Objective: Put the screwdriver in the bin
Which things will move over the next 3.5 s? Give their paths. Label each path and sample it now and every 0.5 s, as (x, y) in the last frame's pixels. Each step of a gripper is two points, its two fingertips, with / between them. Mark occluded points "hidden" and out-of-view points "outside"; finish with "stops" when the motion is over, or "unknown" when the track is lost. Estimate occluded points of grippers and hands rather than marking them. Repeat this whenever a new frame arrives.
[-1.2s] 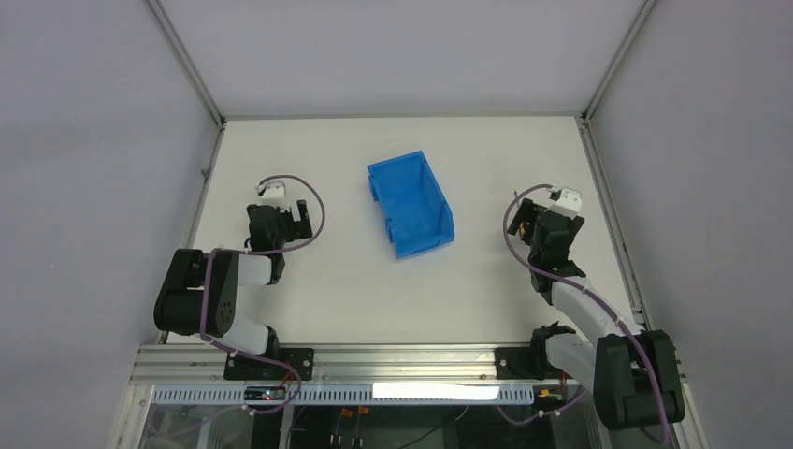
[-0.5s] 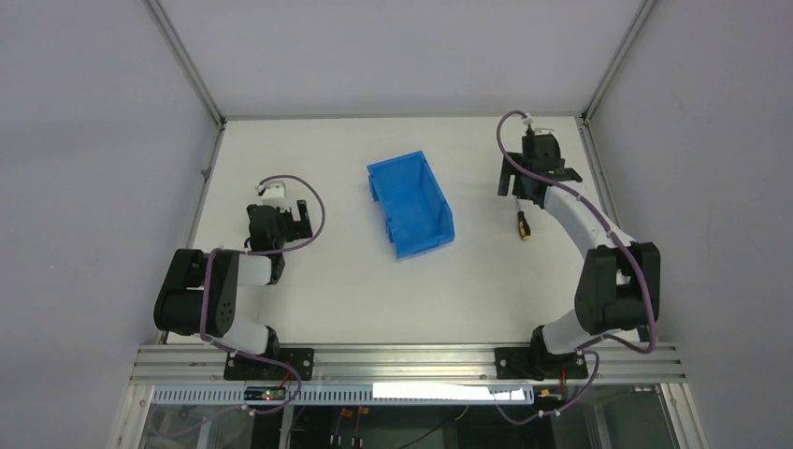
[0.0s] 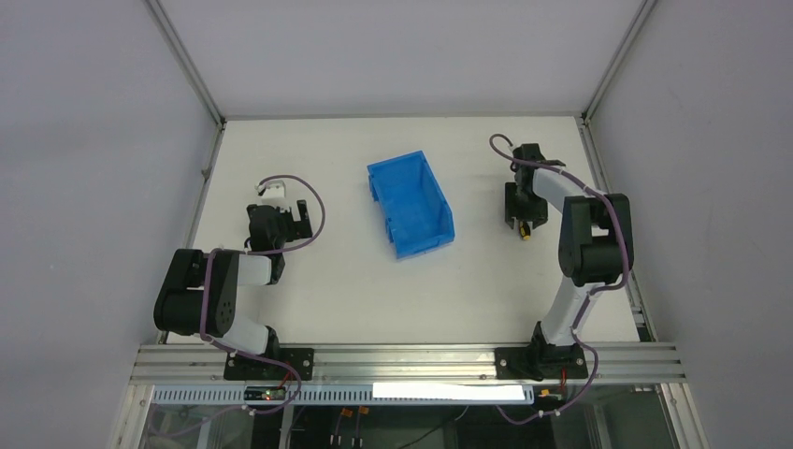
black and yellow screwdriver: (522, 220) (509, 200) (476, 162) (428, 189) (408, 214) stops
right gripper: (509, 226)/(537, 226) (506, 209)/(514, 208) (474, 174)/(483, 172) (427, 200)/(436, 197) (405, 222)/(419, 217) (402, 214)/(429, 205) (427, 200)/(460, 195) (492, 228)/(527, 233)

